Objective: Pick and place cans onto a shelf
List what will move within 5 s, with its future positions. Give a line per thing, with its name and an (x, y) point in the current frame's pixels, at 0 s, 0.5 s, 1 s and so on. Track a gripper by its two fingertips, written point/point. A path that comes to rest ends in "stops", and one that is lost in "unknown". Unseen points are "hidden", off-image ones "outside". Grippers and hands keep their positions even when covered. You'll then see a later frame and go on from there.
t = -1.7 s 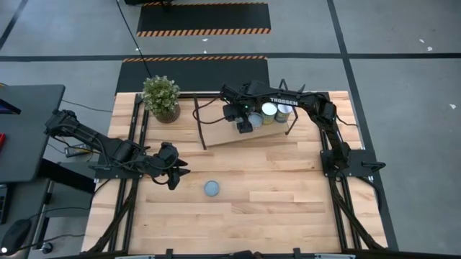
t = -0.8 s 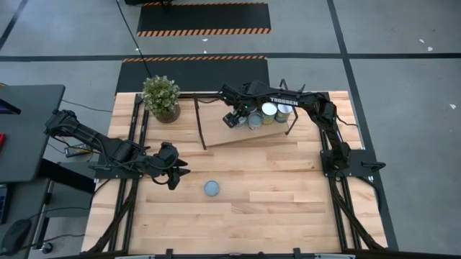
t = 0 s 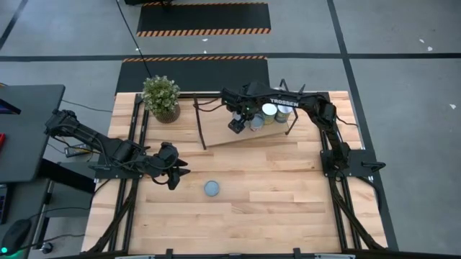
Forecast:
robot's left gripper: (188, 165)/(190, 171) (188, 165)/(190, 171) (188, 165)/(191, 171) (188, 165)/(191, 171) (188, 165)/(191, 171) (188, 165)/(190, 171) (188, 165)/(190, 171) (185, 173)/(187, 179) (181, 180)/(182, 187) (174, 182)/(177, 187) (183, 185)/(184, 194)
robot's right gripper: (239, 127)/(249, 116) (231, 117)/(242, 105) (231, 107)/(241, 95) (234, 112)/(240, 98) (239, 118)/(243, 104) (241, 120)/(245, 106) (230, 139)/(231, 123) (215, 187)/(212, 169) (208, 196)/(207, 175) (206, 196)/(203, 176) (225, 184)/(223, 164)

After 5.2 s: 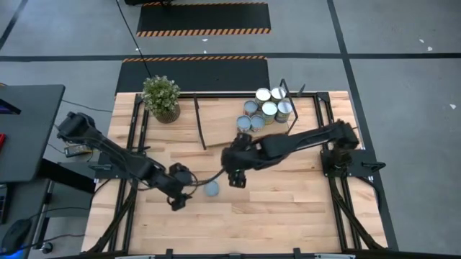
short blue can: (211, 189) (211, 189) (212, 189) (212, 189) (227, 166) (228, 140) (228, 134) stops
robot's left gripper: (190, 184)/(192, 197) (202, 182)/(205, 197) (210, 181)/(214, 196) (212, 183)/(215, 196) (227, 164)/(230, 177) (228, 134)/(232, 145) (226, 131)/(229, 142) (226, 127)/(230, 140) (227, 126)/(231, 140) (227, 118)/(233, 132) (223, 121)/(227, 137)
robot's right gripper: (227, 172)/(230, 152) (234, 171)/(241, 152) (235, 171)/(242, 152) (237, 170)/(245, 152) (252, 153)/(261, 135) (258, 141)/(269, 124) (257, 139)/(269, 123) (253, 139)/(266, 124) (253, 141)/(265, 125) (252, 140)/(265, 124) (246, 139)/(257, 122)

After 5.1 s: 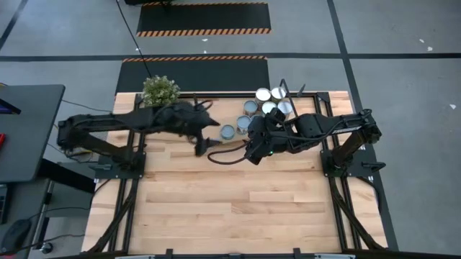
robot's left gripper: (220, 125)/(223, 141) (200, 136)/(203, 146) (186, 129)/(187, 135) (177, 127)/(177, 130) (178, 130)/(178, 131) (179, 132)/(179, 132) (181, 136)/(181, 136) stops
robot's right gripper: (244, 140)/(255, 123) (244, 147)/(253, 130) (247, 150)/(254, 135) (261, 142)/(267, 132) (271, 140)/(275, 134) (278, 138)/(281, 135) (282, 138)/(280, 135) (282, 141)/(280, 137) (280, 146)/(281, 133) stops

